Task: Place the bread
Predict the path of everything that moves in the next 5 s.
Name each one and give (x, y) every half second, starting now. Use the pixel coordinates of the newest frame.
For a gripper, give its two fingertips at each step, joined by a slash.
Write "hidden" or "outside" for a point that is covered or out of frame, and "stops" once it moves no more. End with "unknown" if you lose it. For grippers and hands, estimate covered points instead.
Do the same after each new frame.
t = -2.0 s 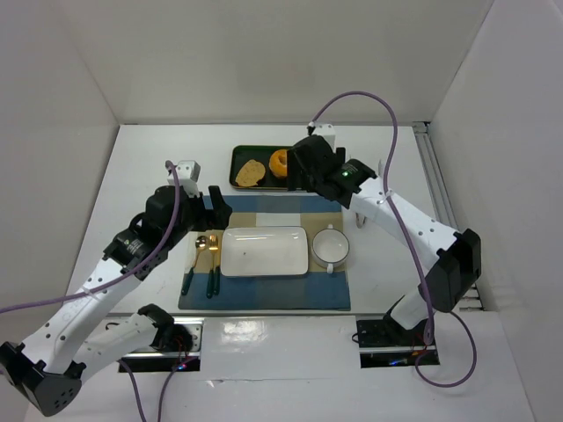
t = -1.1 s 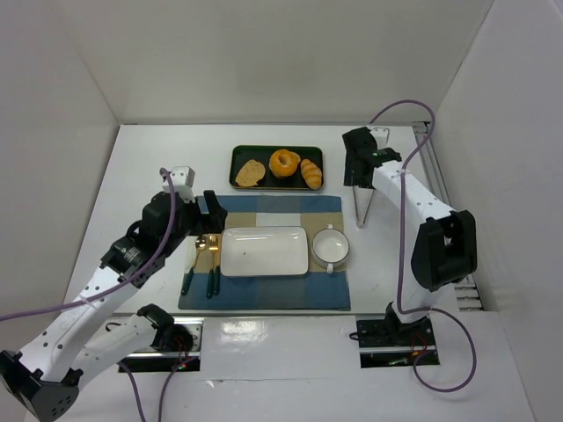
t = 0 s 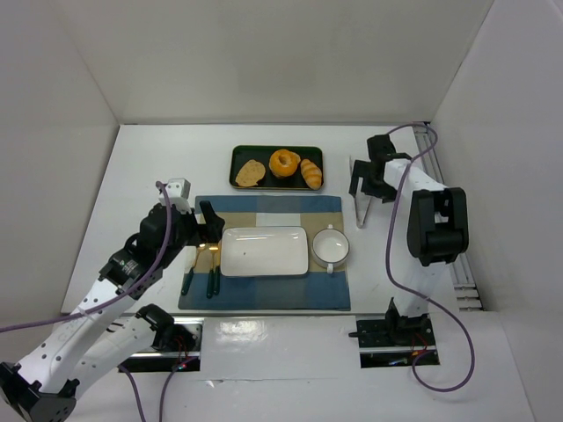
metal tongs: (363, 191) (363, 191) (363, 191) (363, 191) (361, 189) (358, 185) (355, 159) (344, 140) (320, 156) (311, 157) (313, 165)
robot's left gripper: (194, 220)/(223, 220) (193, 221)/(222, 221) (192, 221)/(222, 221) (188, 225)/(218, 225) (183, 229)/(213, 229) (180, 231)/(210, 230) (180, 233)/(210, 232) (184, 232)/(213, 230) stops
robot's right gripper: (356, 196)/(383, 201) (348, 193)/(374, 197) (347, 195)/(373, 200) (347, 198)/(372, 203) (349, 194)/(370, 199) (350, 191)/(365, 195) (352, 168)/(366, 173) (340, 144)/(354, 148) (316, 159)/(329, 161) (309, 164)/(322, 165) (307, 172)/(320, 172)

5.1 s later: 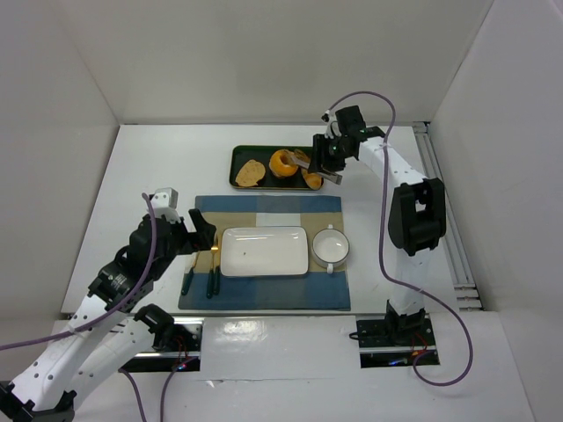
orange bagel: (283, 163) (285, 154) (286, 157) (278, 204) (259, 239) (260, 255) stops
metal tongs: (313, 167) (314, 161) (316, 166) (310, 208) (295, 236) (294, 248) (292, 247) (290, 234) (307, 201) (339, 174) (355, 169)
robot's right gripper: (309, 172)/(320, 172) (310, 168)/(317, 168) (317, 162)/(325, 161) (314, 211)/(321, 209) (292, 246)/(298, 241) (293, 255)/(300, 251) (290, 256)/(303, 248) (284, 243)/(298, 235) (307, 208)/(321, 205) (341, 171)/(355, 173) (351, 174)/(365, 176)

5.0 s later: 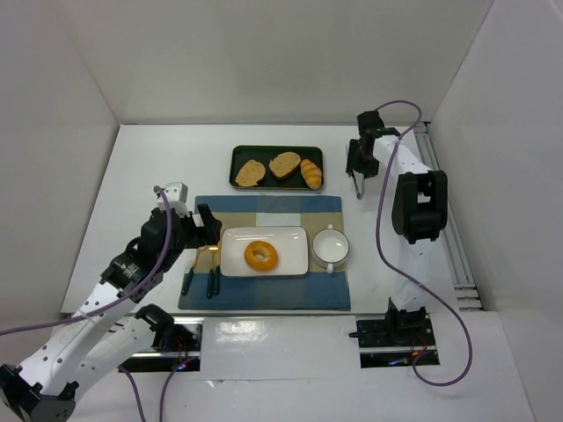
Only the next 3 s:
metal tongs: (355, 169) (358, 181) (360, 189) stops
robot's right gripper: (351, 175)/(365, 177) (355, 185)/(369, 187) (354, 193)/(369, 195) (347, 196)/(372, 199) (349, 173)/(376, 177) (337, 132)/(368, 136) (319, 171)/(351, 171)

